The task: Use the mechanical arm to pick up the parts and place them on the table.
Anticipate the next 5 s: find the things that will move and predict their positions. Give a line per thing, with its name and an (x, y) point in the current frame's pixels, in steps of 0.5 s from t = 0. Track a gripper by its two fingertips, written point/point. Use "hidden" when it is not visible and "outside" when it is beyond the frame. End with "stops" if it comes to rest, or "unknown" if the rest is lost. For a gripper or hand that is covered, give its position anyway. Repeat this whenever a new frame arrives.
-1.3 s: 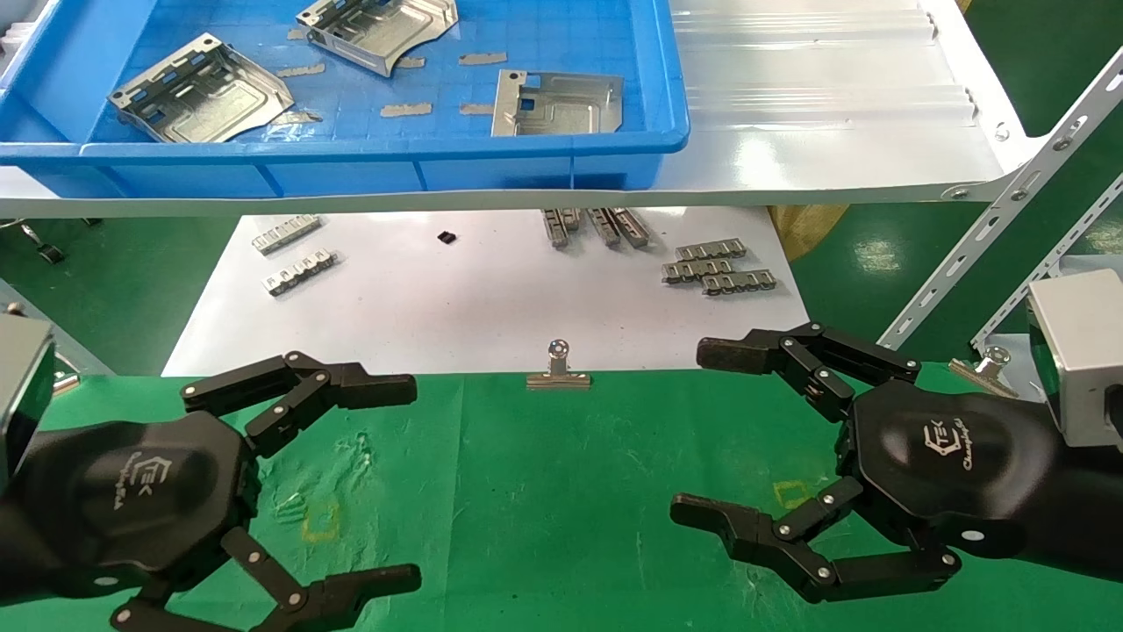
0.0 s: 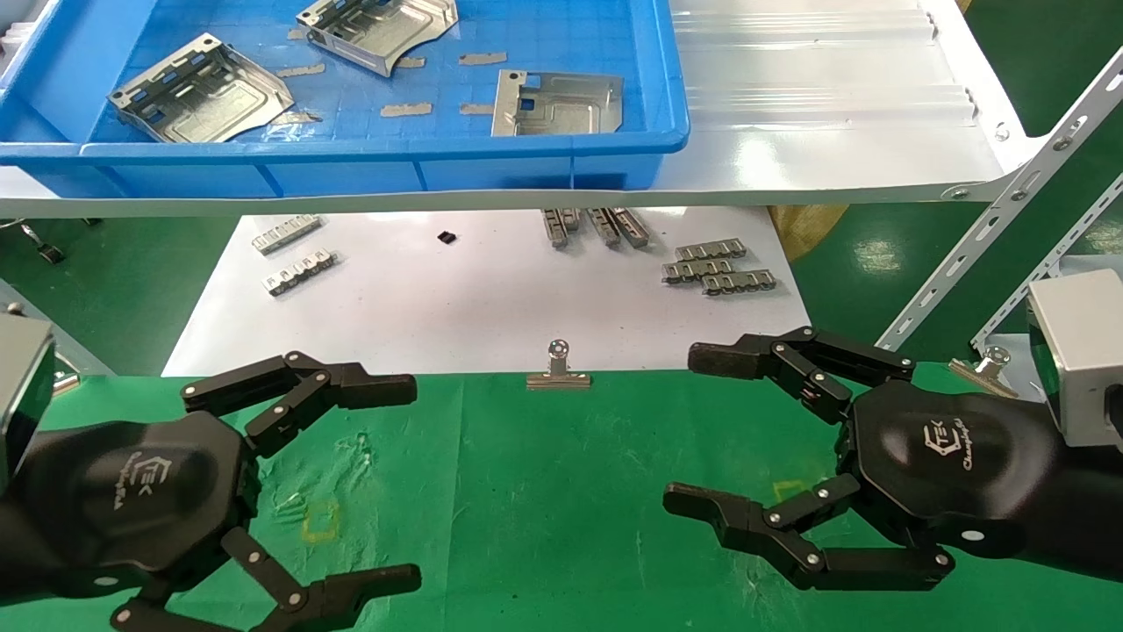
stamped metal bracket: (379, 23) (379, 23) (379, 23) (379, 23) (379, 23) (379, 23) (377, 18) (371, 9) (403, 3) (440, 64) (418, 253)
robot's left gripper: (415, 553)/(410, 398) (415, 553)/(410, 398) (417, 537)/(411, 381) (441, 150)/(398, 52) outside outside outside outside outside (423, 5)/outside (396, 196)/(393, 181)
robot's right gripper: (677, 491)/(690, 352) (663, 458)/(672, 373) (658, 426)/(661, 398) (658, 416)/(659, 408) (658, 416)/(659, 408) (658, 426)/(661, 399) (663, 459)/(673, 373) (677, 491)/(689, 353) (684, 502)/(697, 347) stops

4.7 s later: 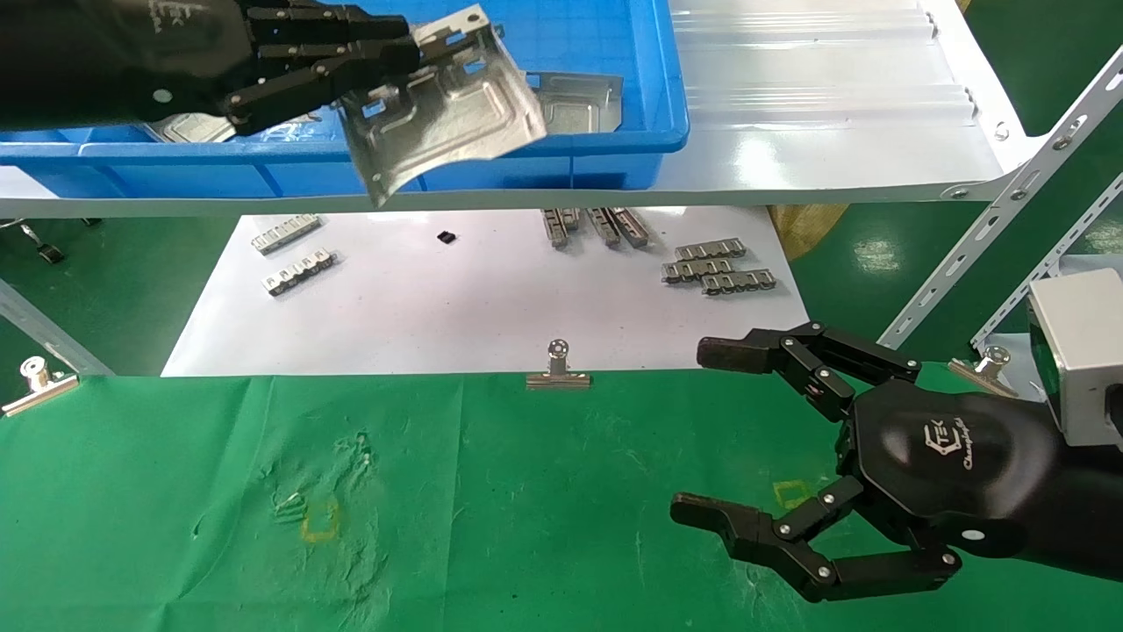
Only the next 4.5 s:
stamped metal bracket: (440, 104) (404, 353) (337, 515) (312, 532) (314, 516) stops
robot's left gripper: (413, 63)/(408, 50) (383, 310)/(382, 295) (331, 467)/(332, 454) (318, 470)/(320, 458) (322, 454)/(323, 430) (318, 450)/(314, 395) (340, 460)/(333, 379) (379, 462)/(368, 368) (404, 473)/(391, 365) (414, 515)/(405, 381)

